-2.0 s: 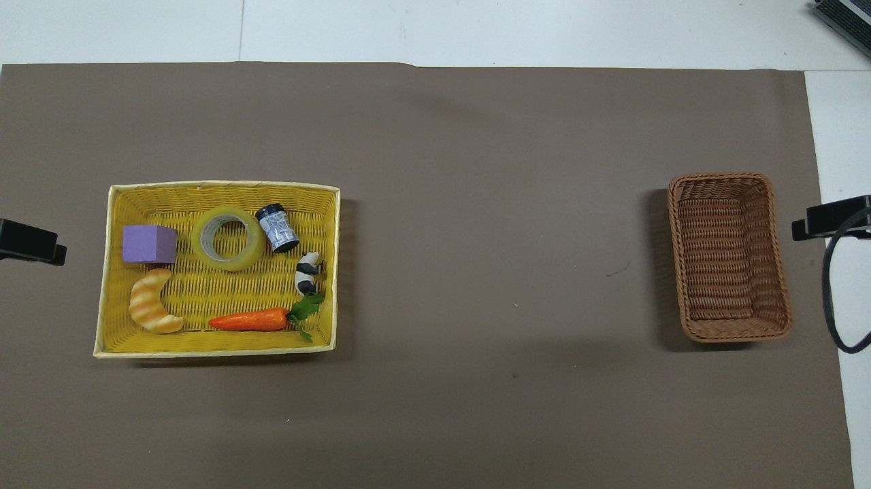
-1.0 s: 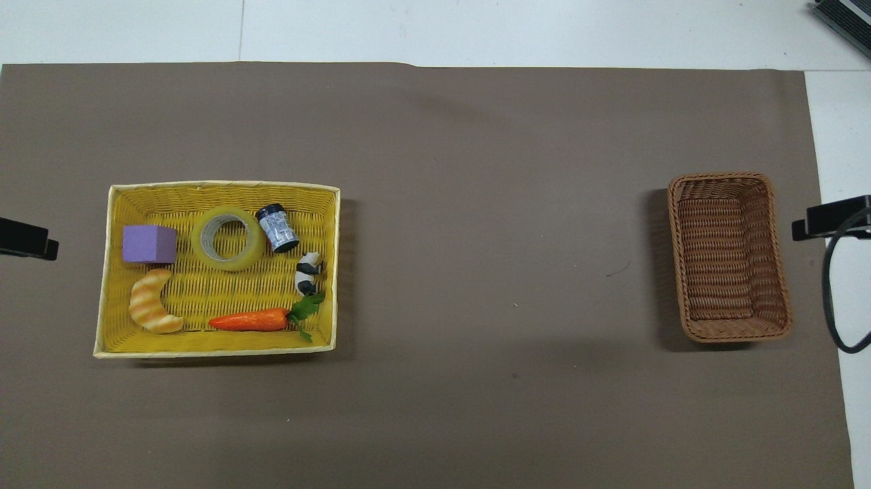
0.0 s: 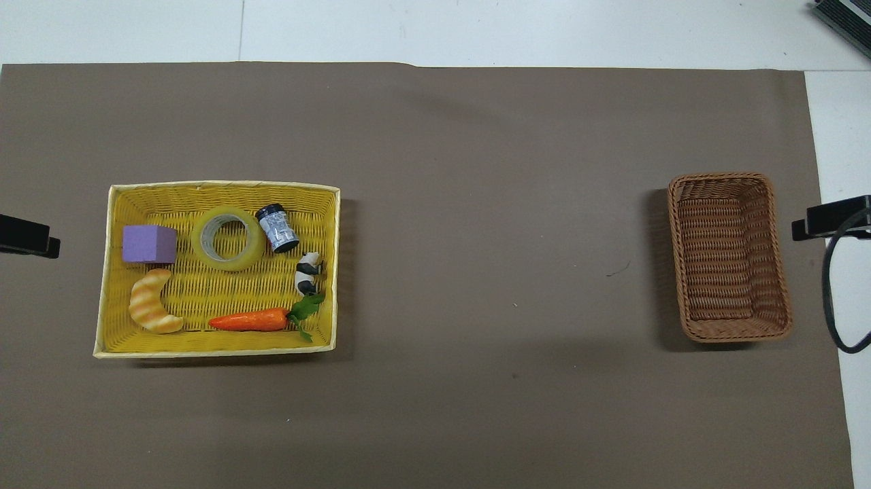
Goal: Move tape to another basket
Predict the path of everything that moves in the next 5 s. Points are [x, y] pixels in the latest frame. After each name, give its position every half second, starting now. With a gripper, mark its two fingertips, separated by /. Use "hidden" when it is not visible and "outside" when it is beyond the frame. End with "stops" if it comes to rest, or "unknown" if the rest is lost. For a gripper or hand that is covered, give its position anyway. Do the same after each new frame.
yellow tape roll: [227, 238] [227, 238] [227, 238] [227, 238] [227, 238] [227, 238] [228, 247] [195, 222] [216, 202] [328, 196] [433, 211]
robot's left gripper: [48, 247]/outside [50, 240]/outside [101, 231]/[31, 232] [157, 236]/[95, 235] [209, 242]/[156, 240] [219, 245]/[183, 245] [211, 246]/[199, 247] [175, 224]/[162, 225] [174, 205]/[160, 208] [314, 210]/[301, 215] [413, 217]/[401, 223]
robot's right gripper: outside/[800, 231] outside/[800, 231] outside/[800, 231] outside/[800, 231] outside/[800, 231] outside/[800, 231] [863, 234]/[788, 231] [854, 225]/[779, 224] [749, 206]/[685, 209] [650, 206]/[600, 203] [558, 212]/[511, 199]

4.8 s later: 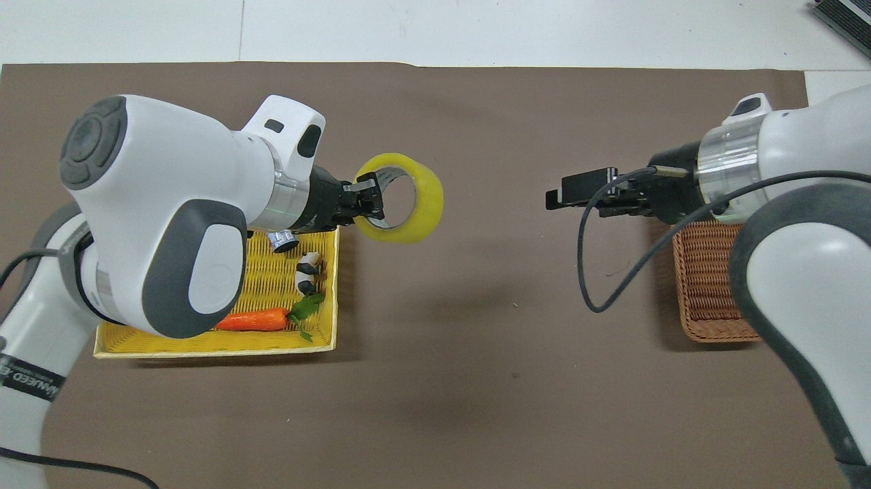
yellow tape roll: [397, 198] [474, 225] [488, 221] [502, 217] [516, 213] [549, 219] [653, 223] [690, 223] [728, 237] [734, 248] [725, 254]
robot's left gripper: [374, 208]/[362, 214] [452, 232]/[439, 237] [478, 224]/[466, 230] [479, 216]/[458, 226] [444, 186]/[397, 221] [341, 180]/[291, 211] [232, 173]/[176, 188] [121, 200]/[51, 197] [100, 210]/[25, 205] stops
robot's right gripper: [602, 208]/[553, 201] [527, 212]/[485, 194] [520, 213]/[481, 195] [501, 210]/[486, 203] [495, 207]/[495, 207] [542, 222]/[542, 222] [643, 234]/[643, 234] [737, 240]/[737, 240] [735, 248]/[735, 248] [723, 256]/[719, 258] [735, 249]/[690, 264]

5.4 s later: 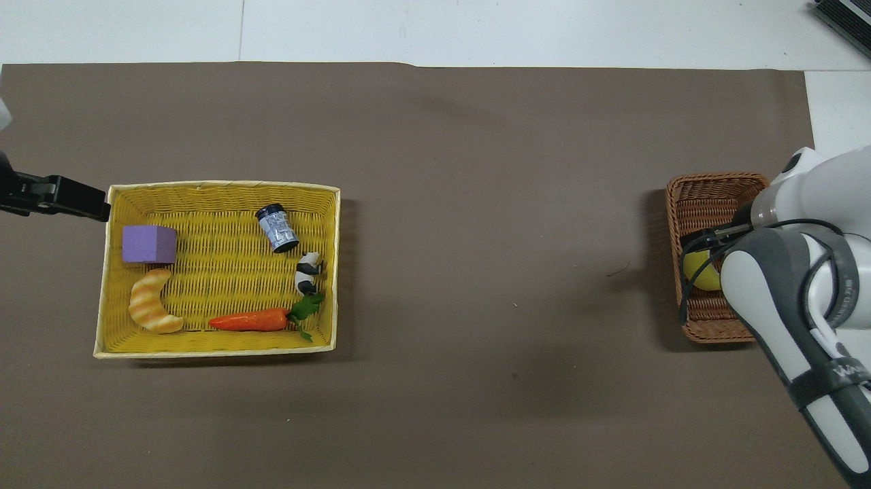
robot's right gripper: [744, 236]/[690, 244] [753, 230]/[690, 229] [770, 250]/[701, 237] outside/[793, 246] outside/[825, 259] outside/[824, 256] outside/[815, 255] outside/[815, 264] outside/[815, 263] outside/[833, 244] outside/[828, 246]

